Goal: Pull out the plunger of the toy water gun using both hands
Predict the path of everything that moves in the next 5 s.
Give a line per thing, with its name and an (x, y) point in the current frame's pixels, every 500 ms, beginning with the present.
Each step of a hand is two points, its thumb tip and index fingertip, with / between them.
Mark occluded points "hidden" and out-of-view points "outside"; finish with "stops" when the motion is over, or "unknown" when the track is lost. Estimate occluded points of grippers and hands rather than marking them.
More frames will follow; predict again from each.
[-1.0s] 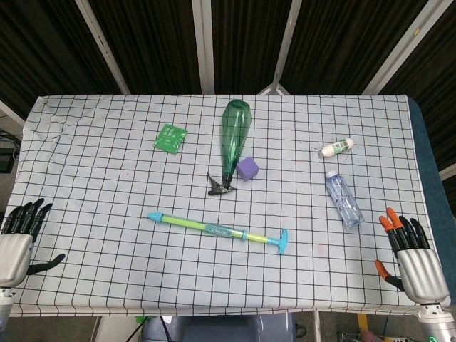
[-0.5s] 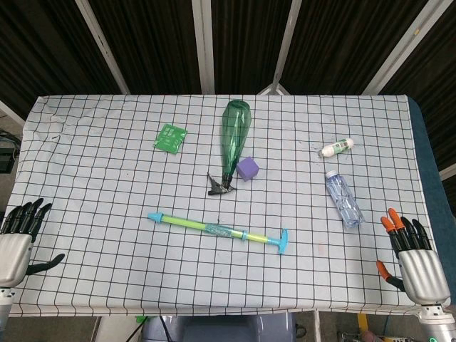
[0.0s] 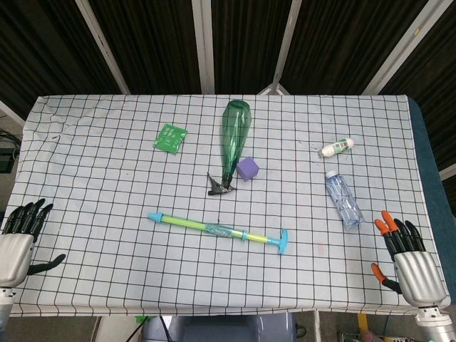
left robot hand: (64, 256)/(52, 204) (64, 256)/(52, 205) (66, 256)/(54, 205) (66, 256)/(54, 205) (65, 256)/(53, 205) (66, 256)/(54, 204) (68, 256)/(58, 204) (97, 235)/(105, 192) (138, 228)/(147, 204) (157, 230)/(165, 211) (165, 227)/(170, 213)
right robot hand: (373, 264)/(376, 220) (349, 264)/(348, 228) (303, 262)/(298, 242) (280, 254)/(276, 237) (268, 248)/(265, 234) (268, 246)/(267, 234) (271, 246)/(271, 236) (271, 247)/(272, 237) (275, 245)/(276, 236) stops

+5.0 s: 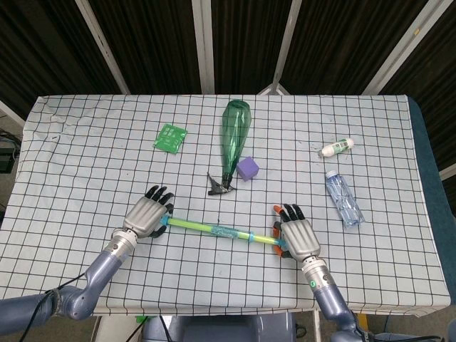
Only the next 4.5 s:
green and blue toy water gun: (225, 232) (225, 233) (222, 231) (216, 229) (212, 227) (213, 225) (215, 224) (218, 224) (223, 224) (223, 224)
left robot hand: (165, 227)/(170, 213) (166, 228)/(170, 216) (161, 229)/(164, 216) (143, 231)/(145, 218) (128, 231)/(130, 218) (121, 232)/(123, 218) (118, 230)/(120, 217) (118, 230)/(120, 217) (117, 240)/(128, 198) (114, 242)/(119, 195)
right robot hand: (276, 247)/(276, 237) (275, 247)/(276, 237) (278, 244)/(279, 234) (289, 239)/(290, 230) (301, 235)/(302, 227) (309, 231)/(311, 222) (318, 229)/(319, 220) (323, 229)/(324, 219) (328, 232)/(325, 191) (333, 237)/(331, 195)

